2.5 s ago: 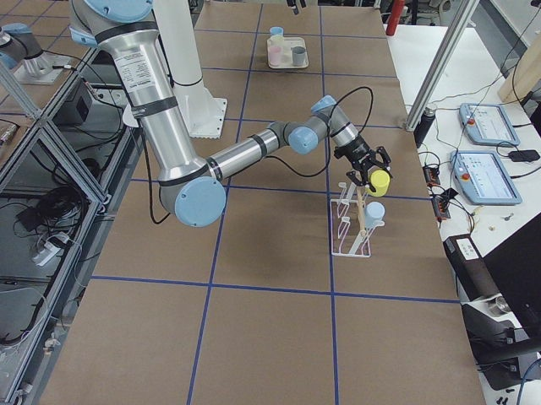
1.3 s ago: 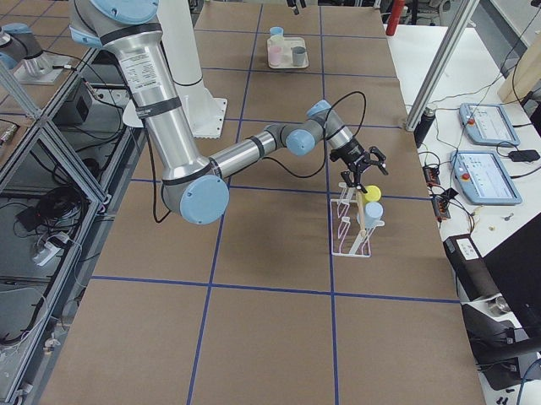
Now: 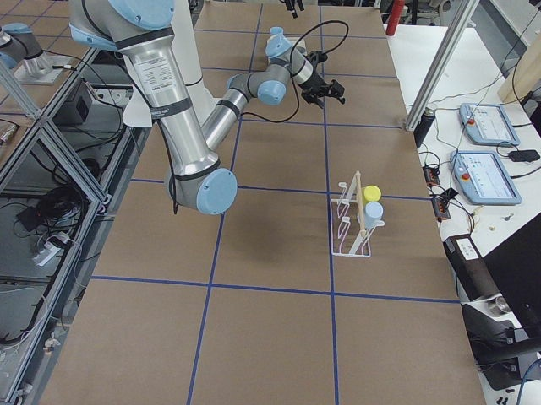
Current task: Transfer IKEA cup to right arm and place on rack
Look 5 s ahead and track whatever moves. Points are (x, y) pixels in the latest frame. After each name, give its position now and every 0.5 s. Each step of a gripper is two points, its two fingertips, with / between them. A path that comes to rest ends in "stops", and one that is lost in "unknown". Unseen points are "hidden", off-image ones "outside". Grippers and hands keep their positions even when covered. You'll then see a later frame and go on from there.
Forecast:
grey cup: (298, 56) (298, 56) (298, 56) (298, 56) (298, 56) (298, 56) (298, 56) (298, 53) (297, 47) (296, 41) (293, 41)
robot's left gripper: (303, 12)/(297, 19) (303, 20)/(297, 27) (306, 31)/(301, 37) (306, 38)/(301, 45) (305, 41)/(300, 48) (304, 45)/(300, 50) (301, 49)/(300, 51) (300, 50)/(300, 50) (302, 46)/(302, 46) (299, 35)/(299, 35) (297, 34)/(297, 34)
robot's right gripper: (324, 107)/(343, 102) (302, 80)/(318, 84) (294, 75)/(310, 79) (285, 68)/(301, 73) (278, 65)/(295, 71) (278, 66)/(294, 72) (278, 65)/(295, 72) (278, 66)/(295, 72) (278, 66)/(295, 73) (278, 71)/(296, 77) (277, 76)/(294, 82)

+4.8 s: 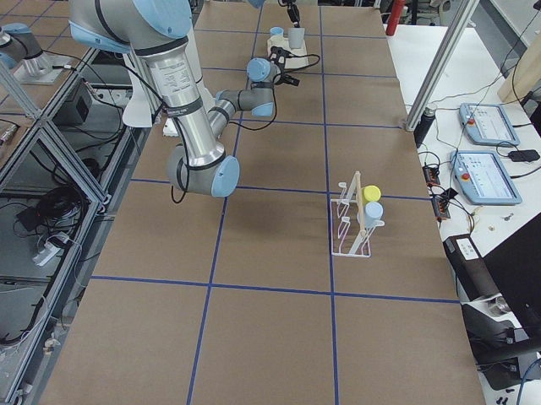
grey cup: (296, 38) (289, 45) (285, 51) (285, 57) (285, 61) (284, 61) (284, 62) (295, 71) (309, 84) (327, 103) (355, 139)
robot's left gripper: (299, 32)/(298, 32) (291, 41)/(291, 41) (288, 52)/(288, 51) (288, 57)/(287, 57) (287, 59)/(286, 59) (286, 59)/(286, 59) (287, 59)/(285, 57) (294, 51)/(290, 49) (301, 35)/(296, 36) (302, 16)/(295, 20) (302, 5)/(294, 10)
robot's right gripper: (278, 75)/(295, 81) (274, 74)/(292, 80) (272, 70)/(290, 76) (272, 69)/(290, 75) (272, 69)/(290, 74) (275, 69)/(288, 73) (275, 70)/(288, 74) (279, 78)/(292, 82) (300, 93)/(312, 97) (319, 108)/(332, 108) (350, 136)/(367, 129)

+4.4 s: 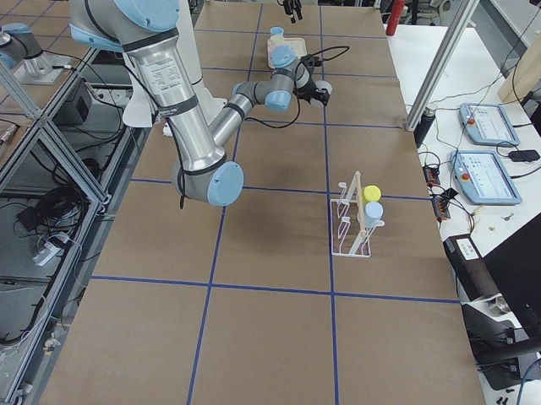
grey cup: (320, 93) (347, 129) (375, 165) (398, 197) (401, 210) (403, 220) (399, 222) (393, 224) (391, 225) stops
robot's left gripper: (301, 21)/(295, 24) (302, 6)/(294, 11) stops
robot's right gripper: (312, 103)/(325, 104) (342, 126)/(358, 121) (372, 168)/(391, 158) (397, 208)/(415, 196) (406, 223)/(421, 209) (403, 230)/(418, 217) (399, 231)/(413, 219) (394, 233)/(408, 220) (391, 235)/(406, 222) stops

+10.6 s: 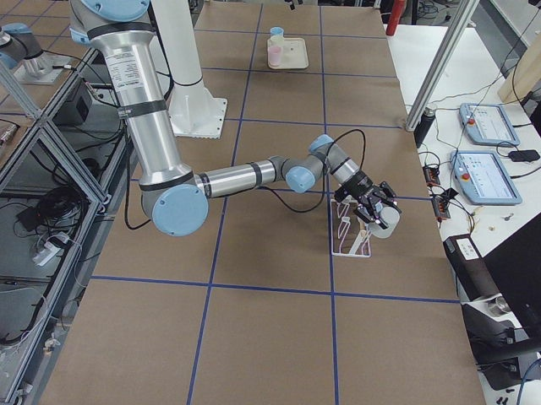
grey cup: (384, 222) (380, 226) (377, 230) stops
robot's left gripper: (301, 5)/(294, 10) (301, 5)/(294, 10) (301, 5)/(294, 10) (301, 5)/(294, 10) (301, 4)/(294, 10) (301, 4)/(294, 10) (293, 4)/(287, 12) (288, 12)/(282, 20) (283, 22)/(277, 28) (280, 27)/(278, 30) (280, 29)/(278, 31)
robot's right gripper: (387, 228)/(399, 215) (383, 228)/(399, 210) (384, 215)/(400, 196) (375, 191)/(392, 170) (348, 174)/(370, 160) (318, 140)/(340, 140) (295, 106)/(314, 112) (279, 93)/(299, 99) (275, 91)/(295, 97) stops

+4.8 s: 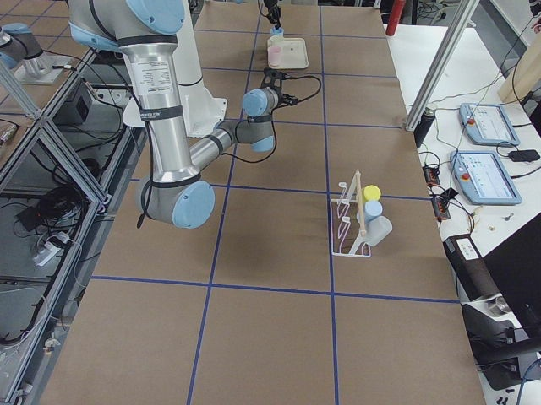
light blue cup: (276, 35) (276, 38) (276, 40) (275, 40) (275, 40) (275, 40) (275, 40) (277, 34) (280, 26) (282, 19) (283, 16)
robot's left gripper: (280, 28)/(278, 30) (281, 29)/(278, 31) (282, 29)/(279, 32) (282, 30)/(278, 32) (281, 30)/(278, 33) (282, 32)/(279, 34) (281, 33)/(279, 35) (280, 35)/(279, 35) (281, 31)/(281, 31) (286, 12)/(286, 12) outside

